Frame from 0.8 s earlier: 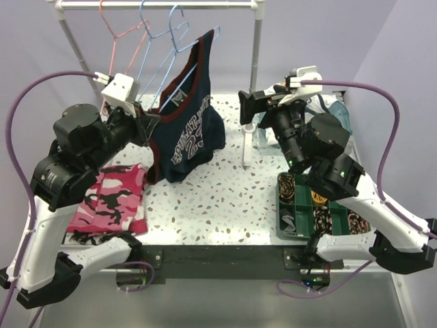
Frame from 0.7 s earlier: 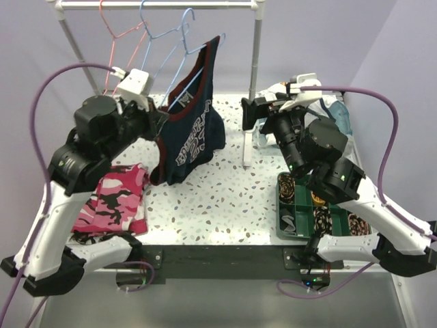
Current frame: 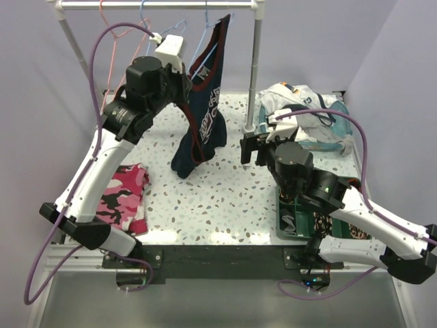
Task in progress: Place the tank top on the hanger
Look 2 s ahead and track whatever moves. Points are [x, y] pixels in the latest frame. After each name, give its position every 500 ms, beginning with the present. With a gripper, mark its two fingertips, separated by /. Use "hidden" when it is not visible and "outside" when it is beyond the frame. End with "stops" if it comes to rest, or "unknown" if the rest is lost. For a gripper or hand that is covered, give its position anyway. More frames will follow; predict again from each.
light blue hanger: [208, 45] [209, 44] [212, 50] stops
robot's left gripper: [190, 82]/[190, 83] [193, 80]/[193, 80] [196, 90]/[197, 90] [177, 78]/[199, 83] [153, 109]/[180, 118]
robot's right gripper: [241, 139]/[269, 134] [238, 145]/[265, 139] [237, 146]/[264, 140] [236, 147]/[263, 141] [235, 154]/[262, 147]

